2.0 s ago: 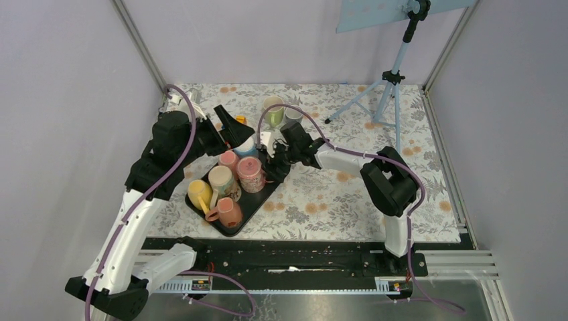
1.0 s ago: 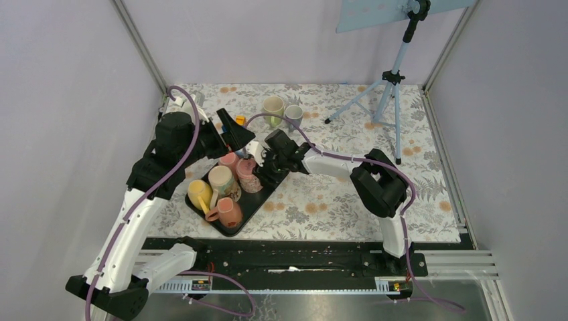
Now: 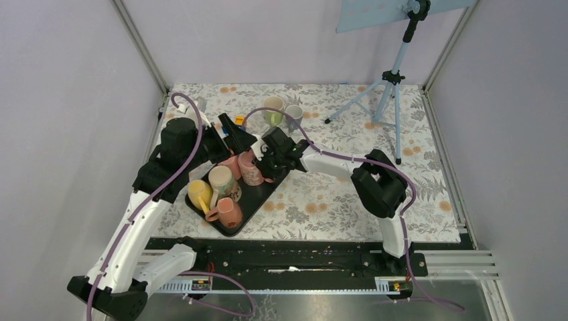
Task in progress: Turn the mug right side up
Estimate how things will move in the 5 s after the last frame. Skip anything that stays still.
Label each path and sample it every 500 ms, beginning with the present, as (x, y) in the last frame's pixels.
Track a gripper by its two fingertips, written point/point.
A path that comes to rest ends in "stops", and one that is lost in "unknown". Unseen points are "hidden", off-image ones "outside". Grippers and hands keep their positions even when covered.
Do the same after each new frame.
pink patterned mug: (251, 169) (257, 168) (265, 151) (268, 133) (265, 113) (260, 101) (257, 98) (256, 96) stops
robot's left gripper: (236, 147)/(255, 137) (238, 145)/(256, 135) (244, 152)/(260, 143) (253, 157)/(265, 149) (261, 156)/(269, 147) (264, 144)/(265, 136) (264, 133)/(260, 128) (265, 129)/(260, 125) (266, 123)/(261, 119) stops
robot's right gripper: (264, 176)/(266, 172) (268, 176)/(271, 173) (272, 162)/(275, 159) (277, 148)/(281, 145) (271, 125)/(275, 123) (265, 116)/(269, 115) (261, 115)/(264, 115) (258, 114)/(261, 114) stops

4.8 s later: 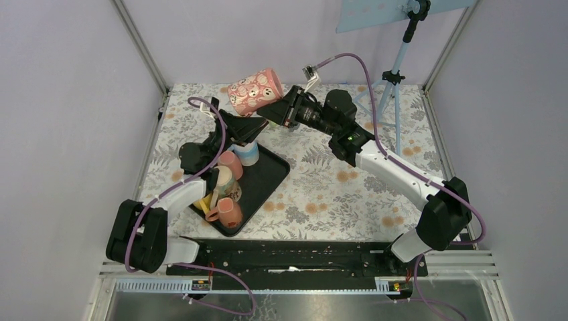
pink patterned mug: (255, 92) (260, 91) (267, 94) (269, 98) (284, 104) (298, 109) (313, 115) (317, 119) stops
robot's left gripper: (267, 119)/(264, 117) (270, 119)/(269, 117) (272, 118)/(272, 116) (272, 121)/(273, 119) (283, 126)/(286, 124) (303, 135)/(308, 135) (307, 132)/(312, 133) (310, 135)/(315, 136) stops
robot's right gripper: (257, 110)/(259, 111) (261, 111)/(264, 111) (260, 116)/(271, 117) (281, 134)/(299, 136) (330, 145)/(356, 152) (349, 150)/(377, 157) (350, 149)/(379, 155) (344, 150)/(372, 157) stops

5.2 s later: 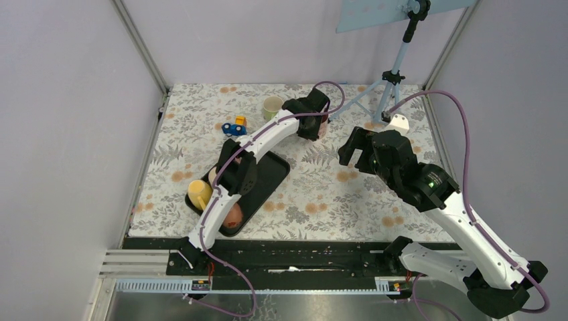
robot's left gripper: (309, 138)/(313, 139) (311, 130)/(317, 131) (308, 128)/(319, 130) (299, 112)/(323, 115) (269, 128)/(296, 132) (234, 134)/(263, 134) (218, 124)/(249, 121) stops
robot's right gripper: (340, 150)/(367, 156) (339, 151)/(366, 156) (338, 150)/(365, 156) (339, 147)/(366, 152) (327, 156)/(353, 159) (298, 175)/(323, 172) (251, 206)/(276, 194) (219, 215)/(243, 200) (219, 218)/(241, 202) (221, 216)/(243, 201) (234, 215)/(256, 200)

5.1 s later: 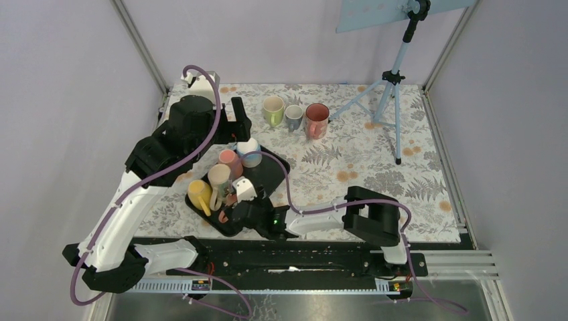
salmon mug with yellow flower: (233, 207) (242, 199) (249, 190) (247, 191) (250, 190) (255, 184) (256, 181) (261, 180) stops
robot's right gripper: (235, 215)/(257, 200) (248, 200)/(270, 188) (249, 195)/(272, 185) (235, 194)/(261, 186) (242, 198)/(266, 190) (251, 193)/(275, 186) (240, 185)/(264, 179) (257, 187)/(281, 182) (254, 181)/(277, 174) (255, 182)/(273, 177) (258, 185)/(272, 180)

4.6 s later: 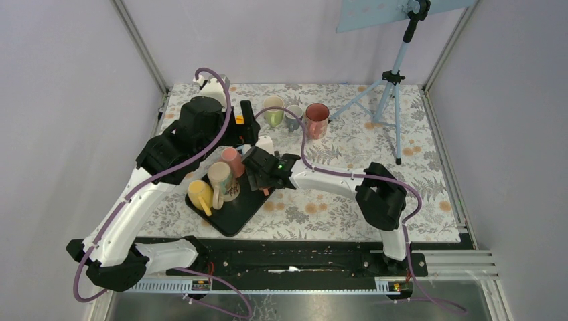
salmon mug with yellow flower: (261, 178) (261, 178) (261, 178) (261, 178) (261, 178) (261, 178) (262, 177) (266, 172) (278, 143) (292, 122) (288, 113)
robot's left gripper: (229, 126)/(259, 126) (229, 126)/(259, 126) (228, 126)/(258, 126) (228, 126)/(258, 125) (228, 126)/(258, 126) (228, 126)/(258, 126) (231, 130)/(260, 129) (234, 131)/(262, 130) (246, 133)/(270, 131) (259, 136)/(271, 131) (271, 140)/(274, 131)
robot's right gripper: (255, 182)/(273, 177) (257, 185)/(272, 180) (258, 183)/(269, 179) (261, 183)/(268, 180) (262, 184)/(268, 182) (260, 183)/(267, 181) (262, 182)/(266, 181) (268, 177)/(272, 176) (282, 150)/(286, 150) (295, 131)/(299, 131) (292, 122)/(296, 122)

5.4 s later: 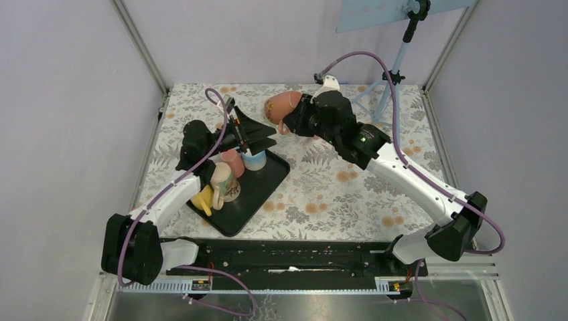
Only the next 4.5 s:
salmon mug with yellow flower: (283, 107) (275, 103) (271, 103) (269, 102) (270, 102) (273, 102) (277, 103) (281, 105) (285, 108) (308, 120)
robot's left gripper: (277, 140)/(276, 129) (281, 132)/(274, 122) (279, 127)/(273, 121) (277, 125)/(274, 122) (278, 124)/(276, 122) (281, 123)/(280, 122) (282, 123)/(282, 122) (284, 126)/(284, 125) (285, 128)/(286, 127) (301, 142)/(304, 141)
robot's right gripper: (285, 118)/(289, 119) (275, 116)/(279, 116) (273, 116)/(275, 117) (271, 115)/(272, 117) (271, 115)/(273, 116) (275, 116)/(277, 117) (277, 116)/(282, 119) (282, 120)/(295, 128) (310, 132)/(330, 137) (338, 139)/(363, 145)

